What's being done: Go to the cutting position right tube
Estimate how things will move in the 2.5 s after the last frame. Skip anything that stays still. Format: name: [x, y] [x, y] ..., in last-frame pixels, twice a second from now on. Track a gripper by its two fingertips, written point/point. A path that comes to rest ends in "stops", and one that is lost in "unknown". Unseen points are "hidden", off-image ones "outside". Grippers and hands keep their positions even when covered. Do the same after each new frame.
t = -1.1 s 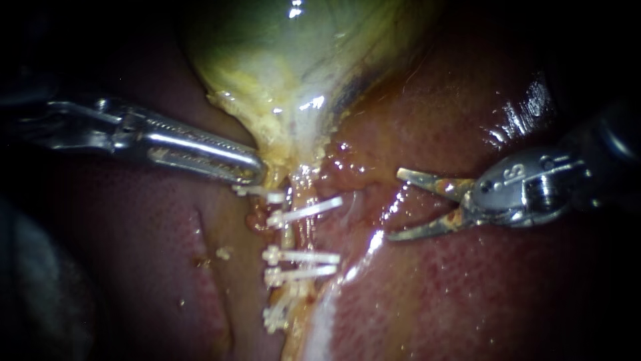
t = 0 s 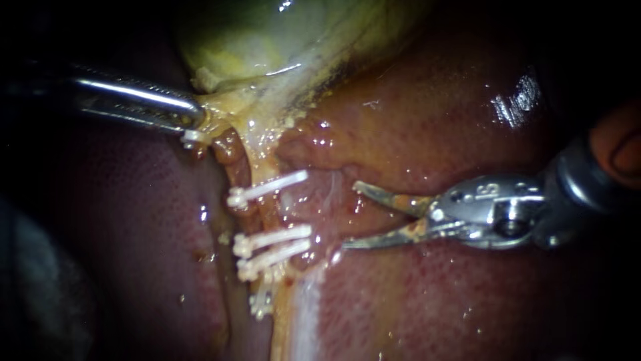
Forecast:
pale tube with three white clips: [274, 233] [274, 233] [274, 233] [269, 234] [260, 241] [255, 243]
right gripper: [355, 185]/[343, 245] [298, 190]/[296, 246] [242, 196]/[250, 246] [206, 192]/[202, 239] [190, 210]/[190, 258] [174, 213]/[179, 266]

